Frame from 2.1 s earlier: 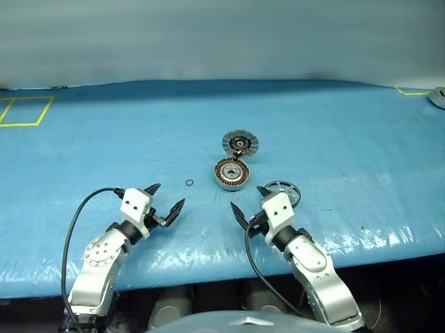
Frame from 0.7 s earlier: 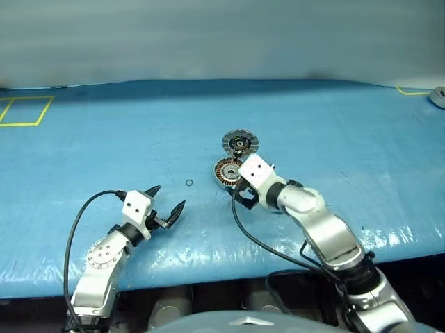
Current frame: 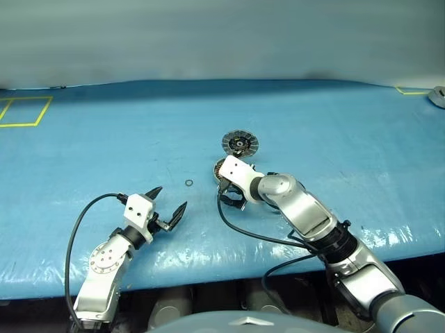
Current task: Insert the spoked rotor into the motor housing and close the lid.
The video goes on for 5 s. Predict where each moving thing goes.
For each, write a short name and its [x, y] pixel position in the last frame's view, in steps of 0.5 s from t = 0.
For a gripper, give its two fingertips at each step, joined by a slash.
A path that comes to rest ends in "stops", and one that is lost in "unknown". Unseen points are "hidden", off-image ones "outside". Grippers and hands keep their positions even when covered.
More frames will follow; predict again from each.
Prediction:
motor housing with copper coils: [232, 174] [229, 182] [213, 201] [210, 208] stops
round metal motor lid: [241, 144] [234, 151] [221, 169] [216, 175] stops
small dark ring washer: [189, 182] [189, 182] [189, 182] [189, 182] [189, 182] [189, 182] [188, 180] [174, 199] [200, 192] [214, 201] [214, 206]
left gripper: [163, 187]/[187, 201] [163, 187]/[188, 201] [163, 189]/[188, 202] [162, 188]/[187, 202] [162, 182]/[185, 197] [178, 169]/[194, 184] [188, 175]/[193, 180] [174, 195]/[178, 201] [200, 187]/[203, 197] [216, 196]/[216, 205] [219, 196]/[221, 216]
right gripper: [220, 196]/[235, 178] [223, 195]/[230, 185] [205, 219]/[214, 205] [193, 229]/[213, 207] [207, 221]/[225, 201] [226, 214]/[247, 198] [225, 212]/[245, 194] [223, 221]/[243, 202] [221, 228]/[239, 206] stops

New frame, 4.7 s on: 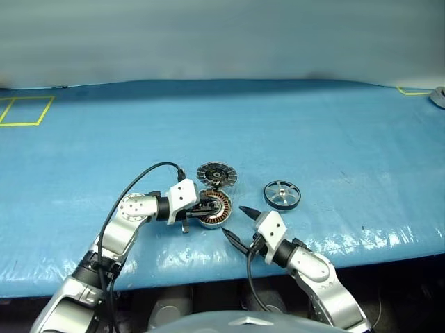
left gripper: [217, 202]/[218, 210] [220, 191]/[224, 220] [206, 203]/[209, 217] [195, 215]/[197, 217] stops
right gripper: [222, 228]/[239, 206] [221, 228]/[238, 206] [224, 217]/[232, 206] [219, 203]/[220, 200] [211, 206]/[212, 203] stops

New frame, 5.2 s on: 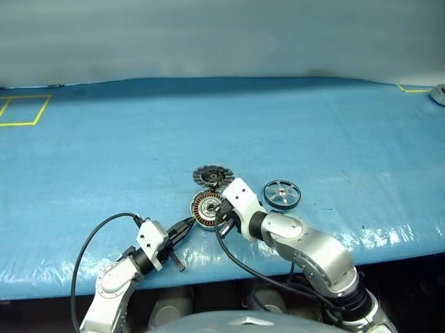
round metal motor lid: [213, 176] [212, 175] [205, 173] stops

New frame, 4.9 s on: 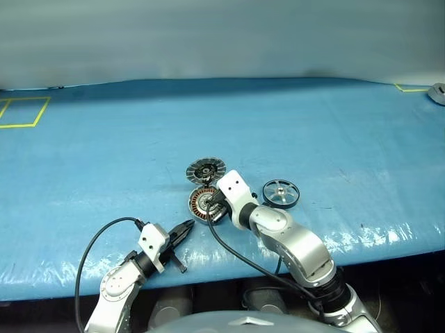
spoked rotor: [282, 195] [282, 195] [282, 195] [282, 195] [283, 195] [288, 192] [270, 186] [228, 194] [215, 198] [212, 200] [210, 201]
right gripper: [207, 203]/[208, 200] [232, 201]/[237, 195] [257, 200]/[265, 190] [274, 201]/[282, 191] [277, 201]/[282, 195] [282, 197]/[286, 192] [267, 192]/[271, 187] [226, 200]/[229, 194] [213, 205]/[216, 200] [214, 205]/[218, 199] [225, 197]/[229, 191]

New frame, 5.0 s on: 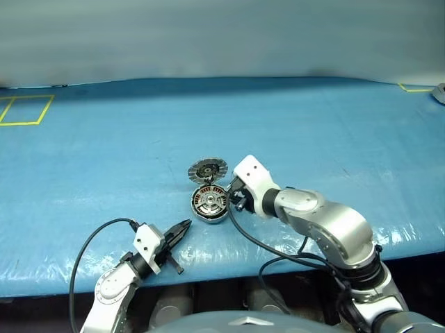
round metal motor lid: [207, 171] [207, 171] [206, 171] [206, 171] [206, 171] [207, 187] [208, 197] stops
right gripper: [225, 197]/[229, 191] [216, 201]/[218, 198] [212, 205]/[214, 202] [241, 174]/[243, 171] [216, 147]/[217, 145] [207, 171]/[208, 168] [202, 191]/[203, 187] [201, 207]/[202, 203] [198, 201]/[209, 187] [197, 203]/[213, 186] [196, 205]/[213, 187]

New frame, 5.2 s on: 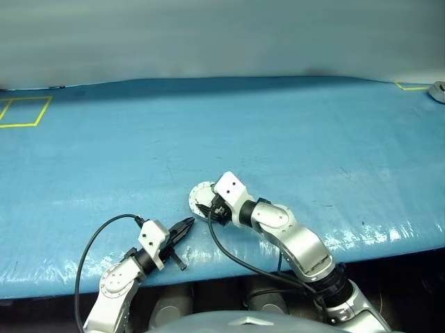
motor housing with copper coils: [208, 203] [209, 203] [210, 201] [211, 199] [212, 197] [214, 192] [217, 189] [219, 188] [218, 187] stops
round metal motor lid: [208, 199] [209, 199] [210, 198] [211, 196] [212, 193] [214, 188] [217, 185] [219, 184] [218, 184] stops
right gripper: [195, 204]/[212, 187] [197, 205]/[212, 189] [197, 203]/[212, 187] [198, 201]/[213, 185] [199, 196]/[215, 182] [202, 190]/[218, 177] [205, 187]/[221, 175] stops

